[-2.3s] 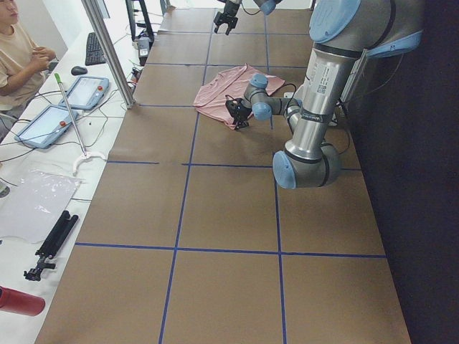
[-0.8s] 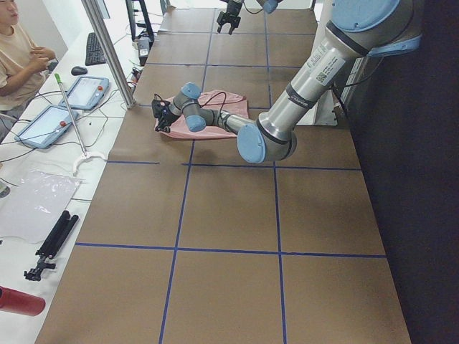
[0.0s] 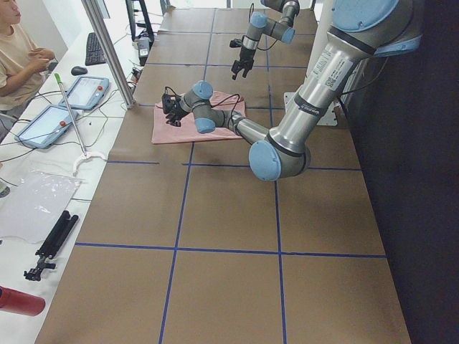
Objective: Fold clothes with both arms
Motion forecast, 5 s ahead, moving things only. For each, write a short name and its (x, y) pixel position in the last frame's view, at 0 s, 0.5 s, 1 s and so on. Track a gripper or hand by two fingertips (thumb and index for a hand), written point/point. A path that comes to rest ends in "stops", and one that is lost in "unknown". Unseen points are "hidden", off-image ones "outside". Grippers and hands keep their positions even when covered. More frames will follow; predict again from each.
hand on the left: (45, 58)/(50, 63) (45, 58)/(50, 63) (45, 58)/(50, 63) (45, 58)/(50, 63) (45, 58)/(50, 63) (45, 58)/(50, 63) (29, 40)/(34, 39) (16, 25)/(19, 18) stops
hand on the right: (37, 49)/(30, 53) (37, 50)/(30, 53) (37, 50)/(31, 53) (37, 50)/(31, 54) (37, 50)/(31, 54) (37, 50)/(31, 54) (42, 57)/(42, 62) (46, 63)/(52, 69) stops
robot's left gripper: (167, 124)/(167, 119) (173, 123)/(172, 118) (175, 123)/(174, 119) (175, 124)/(174, 119) (175, 123)/(174, 118) (175, 123)/(174, 118) (175, 123)/(174, 118) (176, 122)/(175, 117) stops
robot's right gripper: (234, 78)/(243, 76) (236, 94)/(245, 91) (235, 100)/(243, 96) (235, 102)/(242, 98) (236, 102)/(242, 98) (236, 102)/(241, 99) (239, 101)/(239, 101) (239, 101)/(239, 101) (237, 102)/(240, 100) stops

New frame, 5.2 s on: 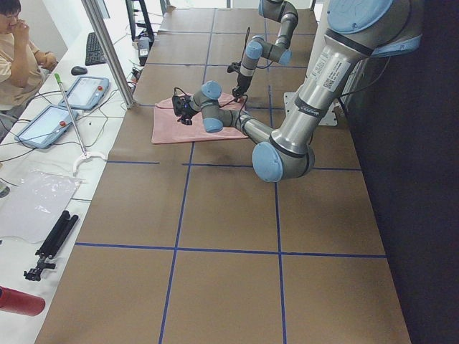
pink shirt: (199, 119) (200, 119) (203, 118) (211, 114) (216, 112) stops
hand on the left: (16, 27)/(19, 20) (21, 30)/(24, 24) (26, 35)/(29, 29) (35, 42)/(35, 37) (43, 51)/(43, 46) (51, 62)/(56, 61) stops
hand on the right: (44, 63)/(49, 70) (49, 63)/(53, 69) (52, 64)/(55, 68) (51, 64)/(55, 67) (51, 64)/(56, 65) (50, 60)/(57, 61) stops
robot's left gripper: (179, 122)/(178, 117) (180, 120)/(179, 115) (186, 117)/(185, 112) (221, 111)/(219, 105) (255, 125)/(251, 119) (262, 135)/(258, 129) (263, 134)/(260, 129) (264, 130)/(262, 127) (268, 133)/(264, 127) stops
robot's right gripper: (236, 102)/(239, 100) (238, 101)/(238, 101) (239, 98)/(239, 98) (249, 91)/(249, 91) (253, 90)/(254, 90) stops

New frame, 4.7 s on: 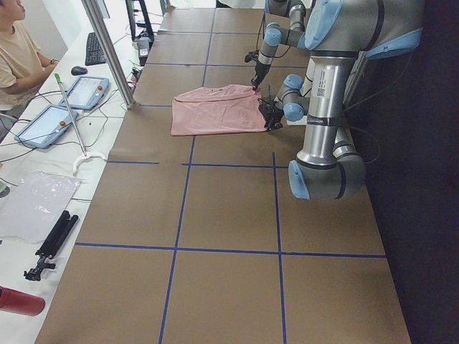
pink shirt: (217, 111) (217, 111) (217, 111) (219, 110) (222, 108) (226, 106) (222, 109) (218, 111) (215, 108) (211, 105) (211, 105)
hand on the left: (52, 64)/(58, 63) (52, 64)/(58, 63) (52, 63)/(57, 62) (52, 63)/(57, 61) (50, 65)/(56, 64) (48, 69)/(53, 70) (47, 71)/(52, 72) (46, 72)/(51, 73) (47, 71)/(52, 72) stops
hand on the right: (52, 61)/(58, 62) (51, 61)/(58, 61) (51, 60)/(57, 61) (50, 59)/(56, 60) (38, 42)/(41, 41) (20, 15)/(17, 9) (13, 10)/(9, 5) (12, 14)/(9, 9) (31, 39)/(32, 37) (49, 63)/(55, 65) (51, 64)/(57, 66)
robot's left gripper: (268, 131)/(265, 128) (268, 131)/(266, 128) (267, 130)/(267, 129) (267, 118)/(267, 118) (271, 96)/(271, 96) (255, 88)/(255, 88) (229, 97)/(229, 97) (212, 108)/(212, 108) (185, 133)/(185, 131) (178, 137)/(177, 129) (185, 140)/(185, 132)
robot's right gripper: (255, 91)/(255, 91) (255, 91)/(255, 91) (255, 91)/(255, 91) (255, 89)/(255, 89) (261, 71)/(261, 71) (248, 63)/(248, 63) (227, 69)/(227, 69) (211, 82)/(211, 82) (192, 94)/(192, 94) (174, 82)/(181, 79) (178, 62)/(186, 58)

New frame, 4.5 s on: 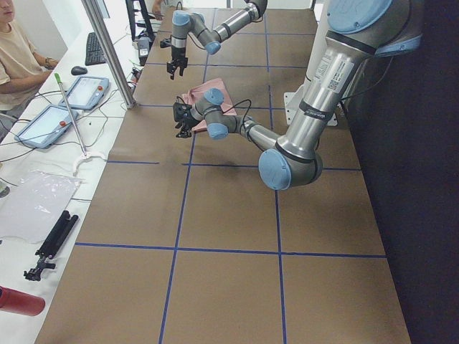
robot's left gripper: (178, 137)/(177, 129) (185, 141)/(185, 132) (173, 175)/(178, 166) (170, 224)/(182, 207) (173, 229)/(186, 207) (189, 234)/(201, 211) (208, 238)/(217, 214) (206, 234)/(216, 209) (195, 245)/(205, 220) (194, 244)/(204, 220) (196, 241)/(205, 216)
robot's right gripper: (174, 80)/(181, 77) (179, 61)/(187, 57) (192, 34)/(196, 29) (209, 15)/(208, 10) (223, 6)/(222, 1) (226, 6)/(225, 0) (228, 6)/(226, 1) (228, 6)/outside (232, 7)/(231, 1) (235, 8)/(234, 2) (235, 8)/(234, 2)

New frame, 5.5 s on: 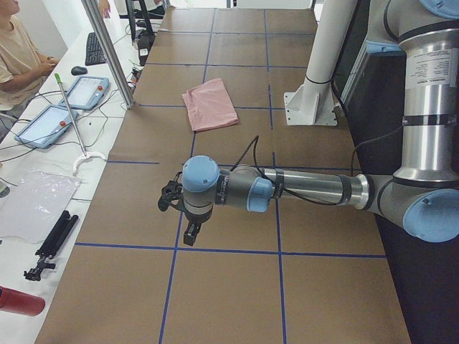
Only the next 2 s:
hand on the left: (50, 64)/(56, 65) (49, 63)/(55, 65) (48, 65)/(53, 68) (44, 74)/(49, 77) (40, 84)/(45, 87)

